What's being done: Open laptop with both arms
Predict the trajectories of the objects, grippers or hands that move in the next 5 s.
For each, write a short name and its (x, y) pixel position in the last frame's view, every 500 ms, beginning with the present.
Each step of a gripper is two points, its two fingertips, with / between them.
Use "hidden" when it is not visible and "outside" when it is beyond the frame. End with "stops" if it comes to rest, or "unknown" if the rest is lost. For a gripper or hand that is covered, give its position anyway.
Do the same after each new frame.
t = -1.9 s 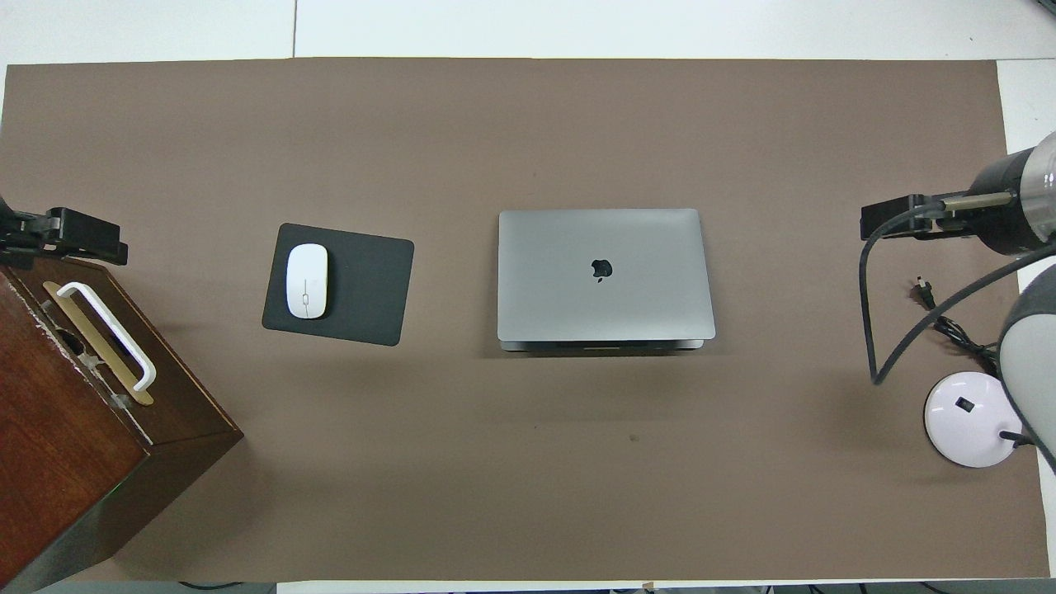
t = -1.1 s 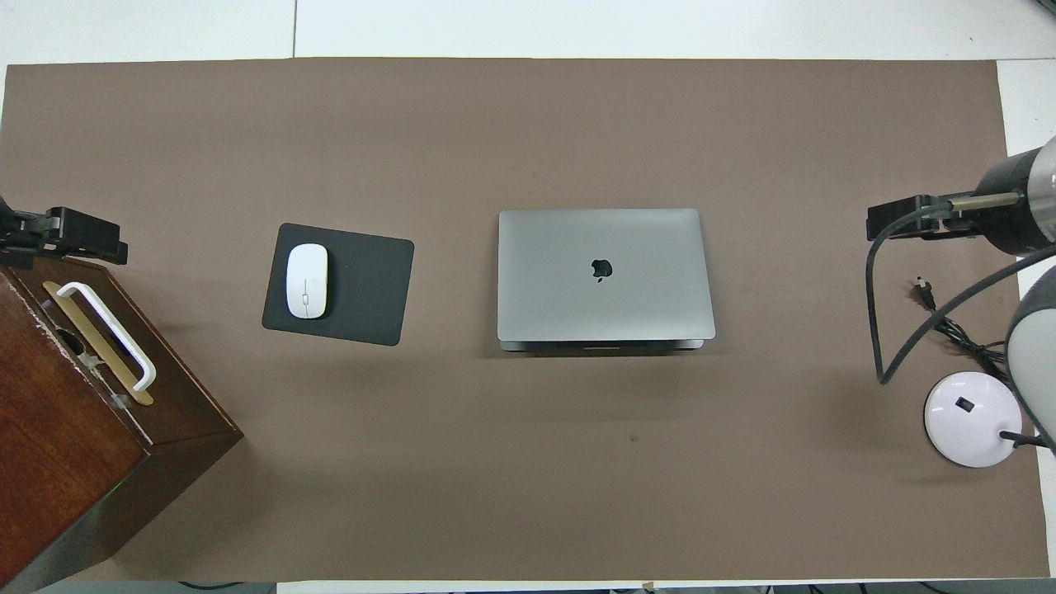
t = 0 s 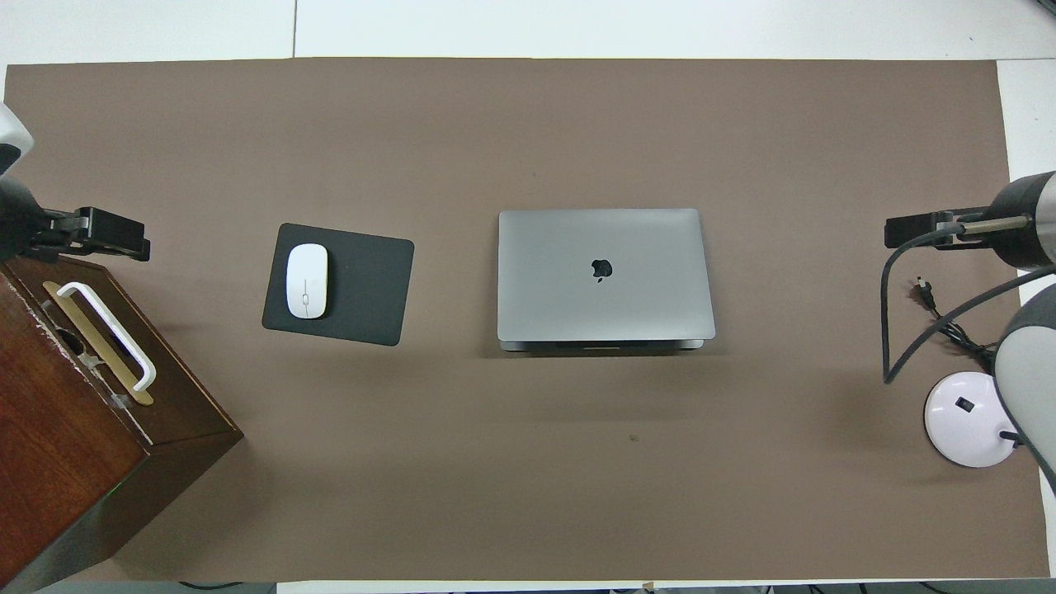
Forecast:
robot's left gripper: (140, 249)/(52, 252) (129, 250)/(72, 252) (104, 247)/(103, 247) (141, 243)/(140, 243) (231, 275)/(230, 275) (312, 321)/(311, 321) (375, 350)/(375, 350) (422, 366)/(421, 366) (453, 367)/(453, 367) (470, 369)/(470, 368) (476, 373)/(475, 373)
robot's right gripper: (983, 230)/(893, 233) (989, 222)/(906, 228) (966, 220)/(893, 225) (883, 223)/(823, 222) (787, 246)/(737, 237) (745, 265)/(708, 240) (701, 283)/(672, 247) (689, 305)/(659, 271) (673, 328)/(639, 298) (666, 339)/(625, 313) (665, 340)/(624, 314)

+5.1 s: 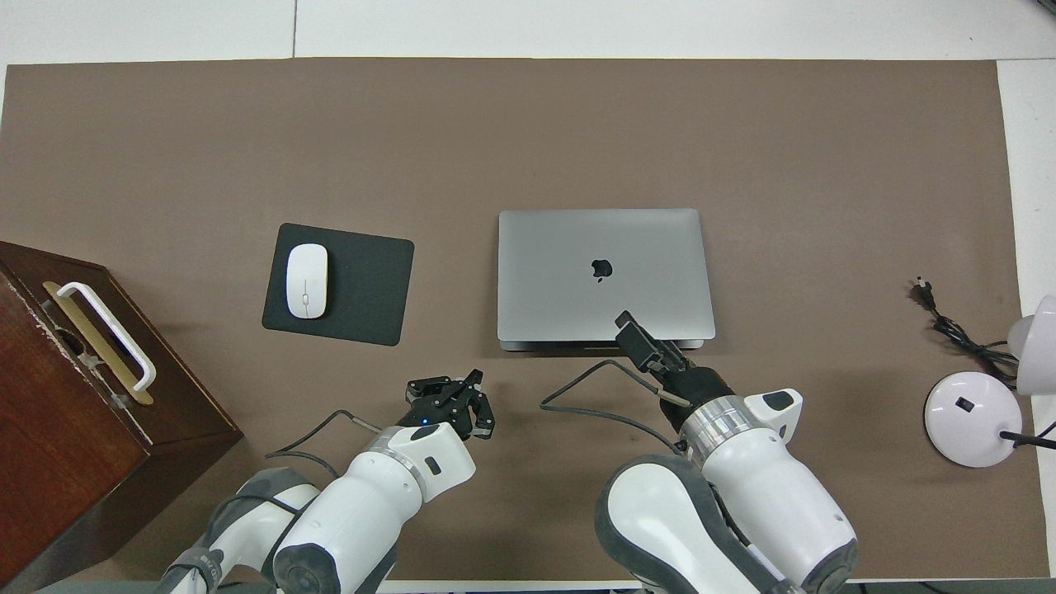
robot's left gripper: (479, 373)/(478, 372) (495, 360)/(495, 360) (500, 354)/(500, 354) (506, 338)/(506, 338) stops
robot's right gripper: (663, 342)/(623, 316) (657, 350)/(615, 325) (665, 356)/(621, 333) (692, 371)/(649, 349) (707, 402)/(667, 382) (695, 411)/(658, 393) (694, 405)/(659, 388) (681, 406)/(648, 391) (678, 398)/(647, 384) (668, 385)/(638, 371) (653, 366)/(622, 350)

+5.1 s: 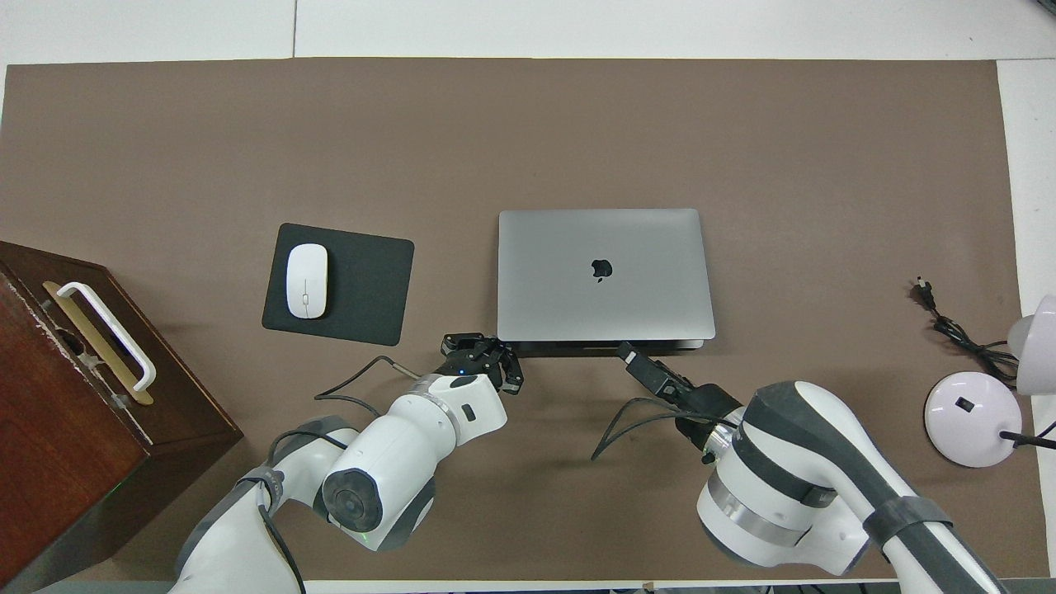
silver laptop: (606, 279) (606, 279) (606, 279) (606, 279) (606, 279) (607, 279) (607, 279) (607, 279) (607, 275) (607, 261) (607, 252)
robot's right gripper: (650, 364)/(619, 347) (646, 356)/(615, 340) (641, 342)/(610, 324) (638, 328)/(606, 309) (634, 317)/(602, 297) (622, 295)/(590, 275) (607, 263)/(575, 240) (604, 237)/(573, 213) (599, 210)/(569, 184) (609, 182)/(582, 153) (607, 164)/(583, 131)

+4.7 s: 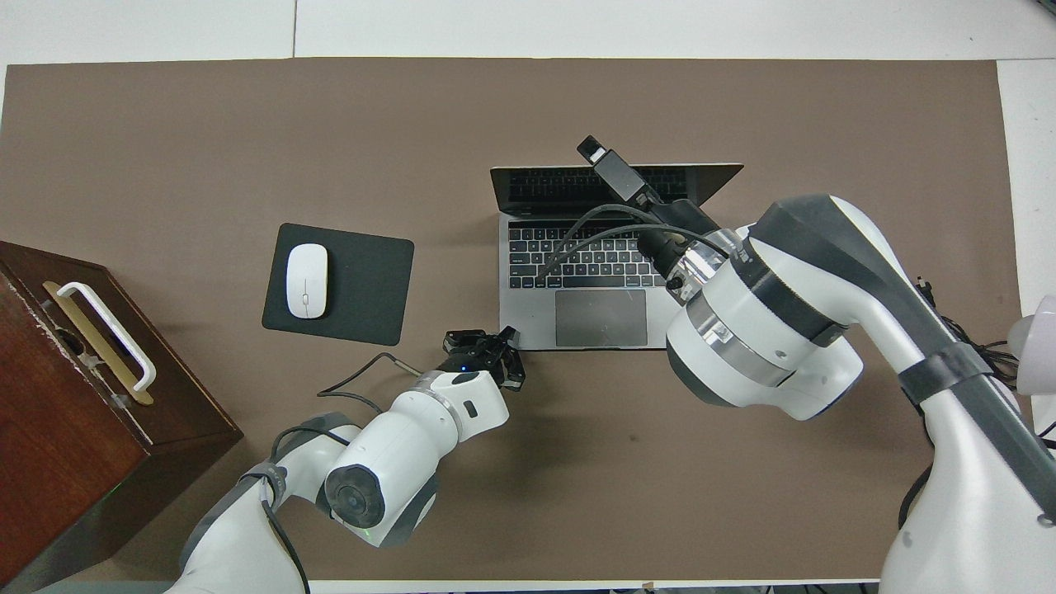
robot's left gripper: (511, 329)/(511, 329) (511, 329)/(511, 329) (511, 329)/(511, 329) (509, 327)/(509, 326) (504, 317)/(503, 316) (507, 318)/(506, 317) (514, 318)/(513, 318) (521, 319)/(521, 319) (517, 316)/(516, 316) (502, 304)/(501, 304) (478, 288)/(477, 288)
robot's right gripper: (609, 175)/(583, 144) (606, 156)/(583, 121) (592, 156)/(571, 117) (535, 158)/(512, 110) (541, 94)/(517, 36) (569, 78)/(534, 29) (635, 47)/(596, 13) (719, 54)/(672, 28) (817, 95)/(763, 75) (978, 135)/(906, 126) outside/(967, 196)

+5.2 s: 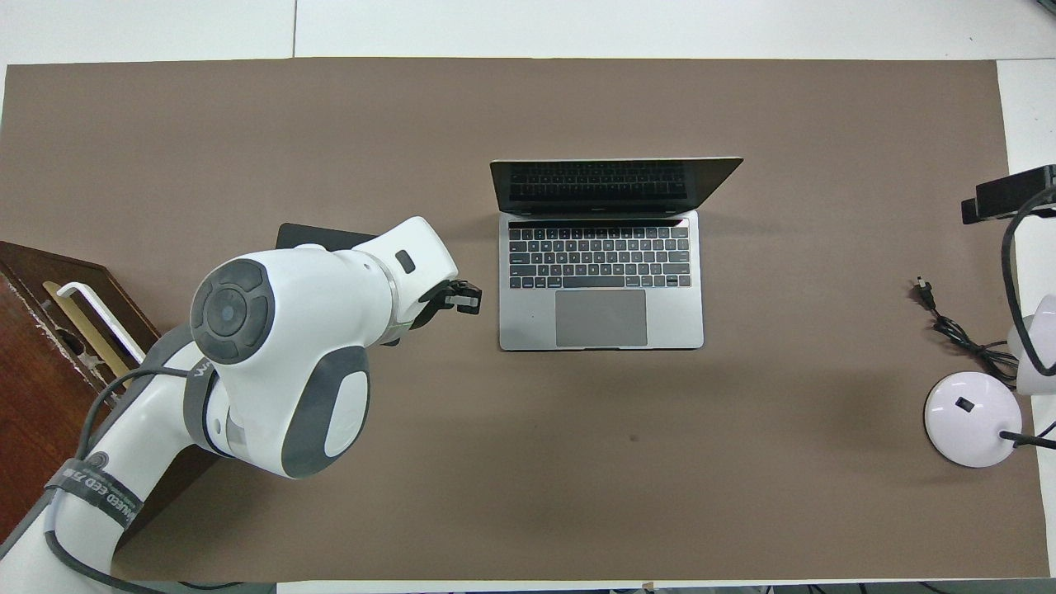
robot's left gripper: (462, 284)/(461, 284) (406, 276)/(405, 276) (335, 299)/(335, 299) (229, 314)/(224, 313) (191, 315)/(116, 304) (121, 314)/(35, 312) (70, 286)/outside (31, 258)/outside (20, 247)/outside (84, 239)/outside (131, 245)/(43, 243)
robot's right gripper: outside/(974, 212) (1038, 257)/(947, 257) (1012, 258)/(922, 258) (1015, 268)/(924, 268) (996, 287)/(907, 291) (1026, 282)/(936, 284) (1025, 280)/(935, 282) (1051, 283)/(955, 286) stops

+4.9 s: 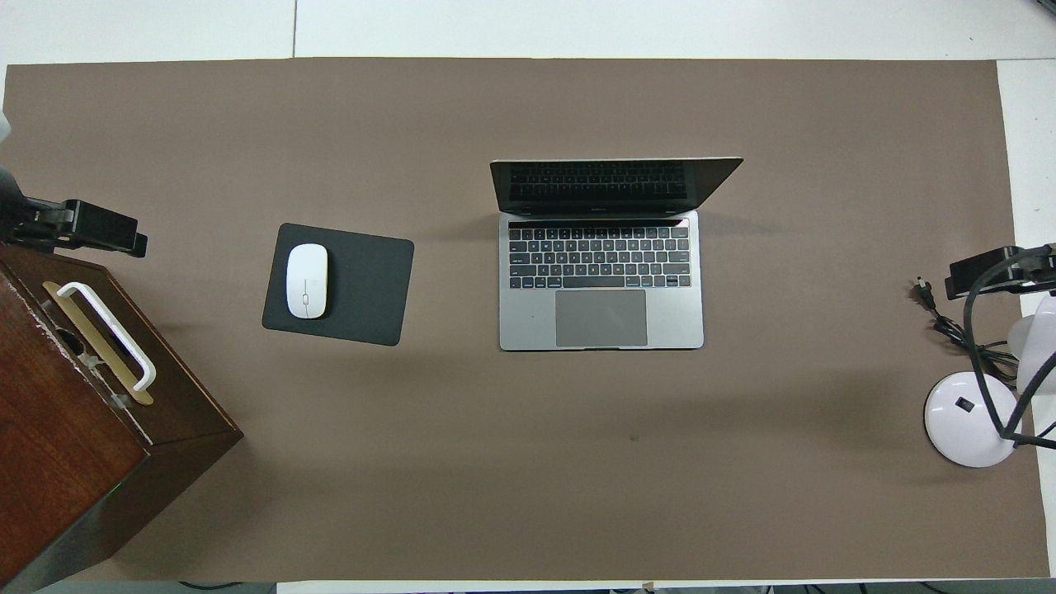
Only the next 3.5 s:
robot's left gripper: (136, 245)/(49, 242) (124, 245)/(37, 244) (115, 246)/(27, 246) (93, 247)/(4, 250) (103, 248)/(14, 250) (120, 236)/(33, 238) (117, 221)/(27, 229) (107, 227)/(17, 230)

